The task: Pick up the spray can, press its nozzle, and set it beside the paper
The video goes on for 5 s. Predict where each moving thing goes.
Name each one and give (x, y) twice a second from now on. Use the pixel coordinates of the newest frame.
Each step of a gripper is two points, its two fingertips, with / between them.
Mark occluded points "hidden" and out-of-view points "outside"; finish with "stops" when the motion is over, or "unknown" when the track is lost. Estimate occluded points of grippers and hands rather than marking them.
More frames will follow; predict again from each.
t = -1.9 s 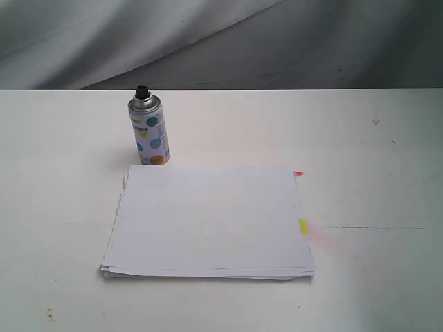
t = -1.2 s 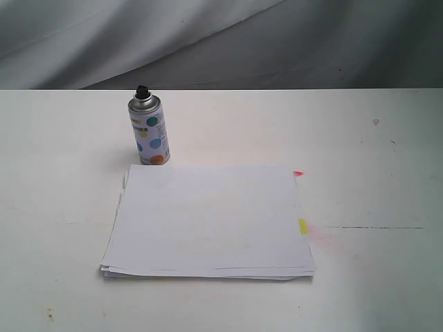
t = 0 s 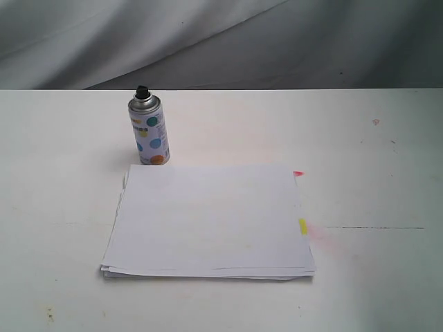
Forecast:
robot's left gripper: outside (75, 131)/(75, 131) (126, 161)/(126, 161) (135, 153)/(135, 153) (136, 159)/(137, 159) (107, 147)/(166, 158) (123, 133)/(179, 140) (131, 128)/(185, 134) (124, 125)/(177, 129) (116, 118)/(168, 124) (127, 120)/(177, 128)

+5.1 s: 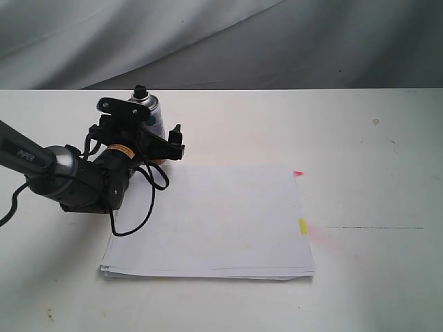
polka-dot spray can: (147, 128) (154, 129) (149, 107) (143, 116) (148, 111) (143, 102) (154, 124) (163, 138) (119, 113) (126, 131) (149, 144)
robot's left gripper: (130, 118)/(179, 129) (143, 119)/(173, 128) (139, 84)/(172, 93) (143, 123)/(176, 143) (146, 85)/(178, 116) (137, 77)/(168, 109) (155, 101)/(179, 137) (168, 111)/(183, 150) (105, 84)/(128, 120) (124, 121)/(141, 158) (151, 113)/(168, 150)

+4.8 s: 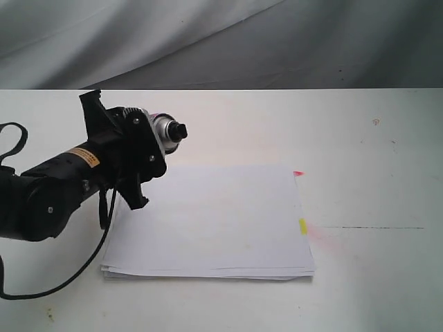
polka-dot spray can: (142, 138) (161, 153) (138, 146) (133, 147) (138, 152) stops
robot's left gripper: (141, 114)/(157, 151) (164, 132)/(177, 169) (135, 124)/(152, 158) (129, 133)/(147, 167) (132, 137)/(149, 171) (132, 137)/(148, 171) (131, 138)/(148, 172) (131, 138)/(148, 172) (129, 138)/(147, 172) stops
robot's right gripper: outside outside outside outside outside outside outside outside (297, 36)/(297, 36) (207, 127)/(207, 127) (188, 138)/(188, 138)

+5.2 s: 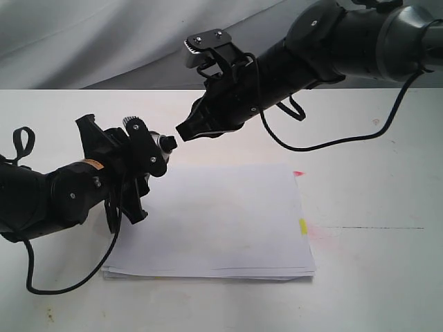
polka-dot spray can: (135, 153) (134, 153) (133, 153) (132, 154) (132, 154) (132, 154) (132, 154) (132, 154) (132, 153) (119, 136) (76, 126)
robot's left gripper: (128, 141)/(146, 174) (128, 142)/(146, 175) (127, 143)/(146, 175) (125, 144)/(144, 176) (125, 144)/(144, 176) (125, 144)/(144, 176) (125, 144)/(144, 176) (126, 143)/(145, 176) (126, 143)/(145, 176) (103, 117)/(135, 142) (48, 97)/(91, 101)
robot's right gripper: (184, 134)/(184, 134) (181, 131)/(181, 131) (171, 132)/(171, 132) (172, 147)/(172, 147) (171, 146)/(171, 146) (168, 147)/(168, 147) (168, 147)/(168, 147) (172, 138)/(172, 138) (181, 127)/(181, 127) (190, 137)/(190, 137) (212, 109)/(212, 109)

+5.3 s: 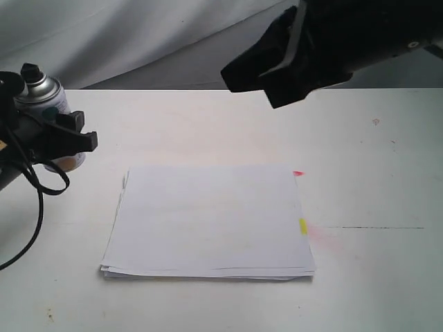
polka-dot spray can: (50, 120) (60, 142) (71, 163) (77, 176) (75, 176) stops
robot's left gripper: (39, 115)/(82, 118) (55, 140)/(95, 143) (63, 162)/(101, 161) (65, 168)/(102, 167) (52, 162)/(99, 159) outside/(33, 105) outside stops
robot's right gripper: (229, 80)/(229, 80) (231, 73)/(231, 73) (232, 73)/(232, 73) (232, 73)/(232, 73) (232, 73)/(232, 73) outside outside outside outside outside outside

